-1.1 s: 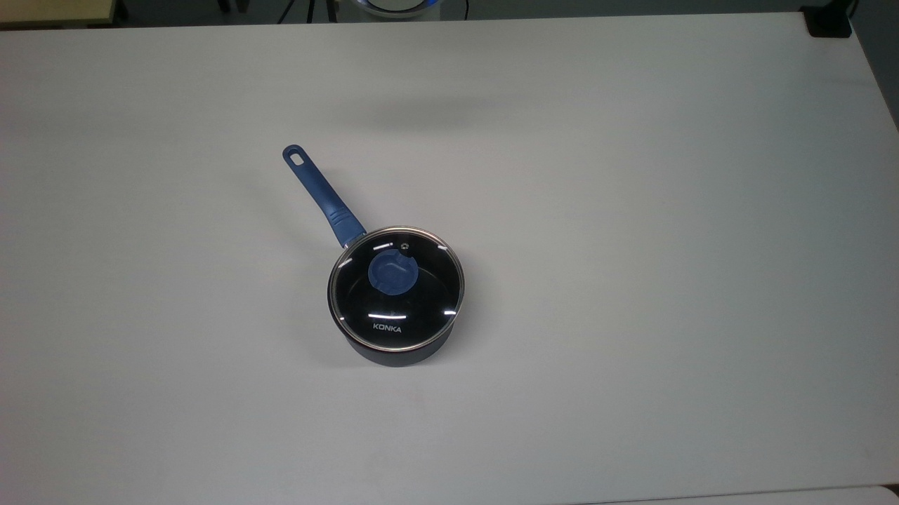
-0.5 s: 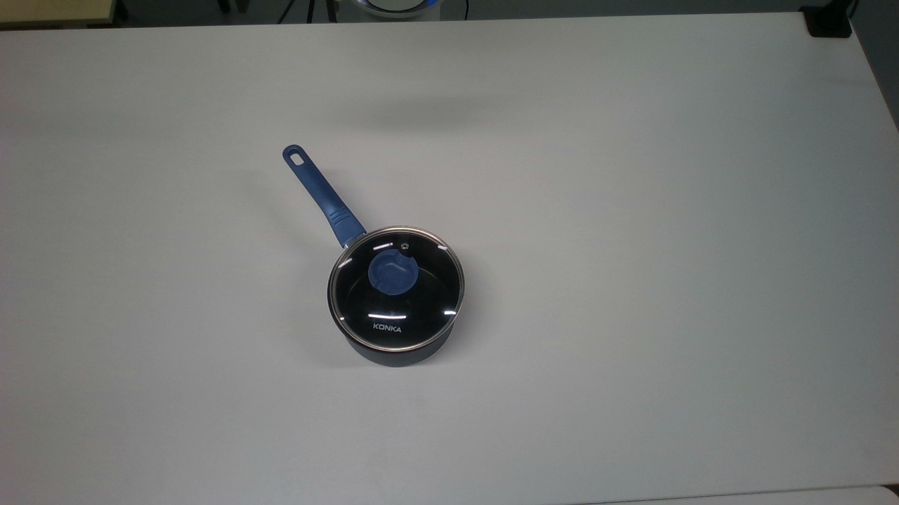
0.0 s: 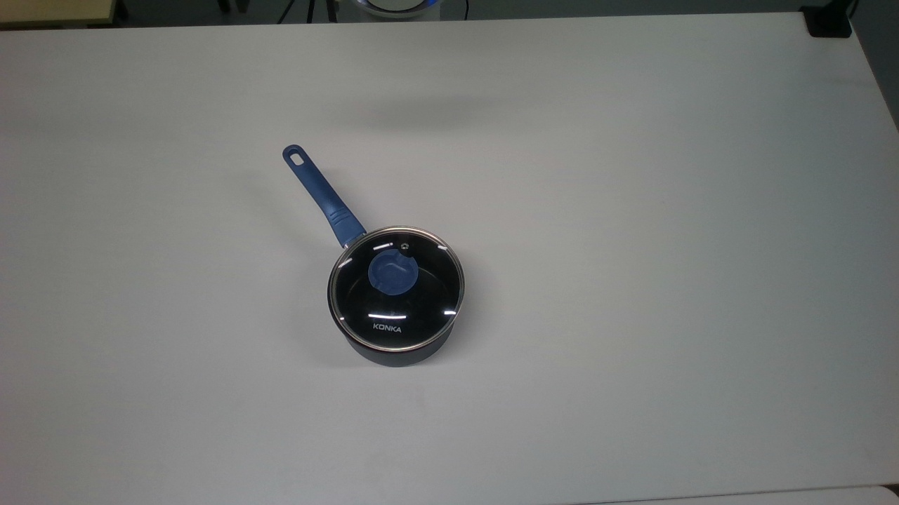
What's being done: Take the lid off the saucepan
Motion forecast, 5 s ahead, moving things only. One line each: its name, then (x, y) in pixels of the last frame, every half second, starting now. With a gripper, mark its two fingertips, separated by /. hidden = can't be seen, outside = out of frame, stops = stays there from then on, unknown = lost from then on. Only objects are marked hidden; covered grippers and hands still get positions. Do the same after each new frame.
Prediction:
glass lid with blue knob: (396, 288) (396, 288) (396, 288) (396, 288) (402, 289) (402, 289) (405, 290) (385, 274) (322, 142) (317, 75) (328, 122)
robot gripper: outside outside (274, 115)/(349, 137) (353, 252)/(408, 283) (369, 262)/(424, 296) (368, 264)/(424, 296) (372, 262)/(436, 297) (360, 243)/(408, 269) (292, 113)/(342, 131) (286, 52)/(335, 62) (299, 104)/(347, 111)

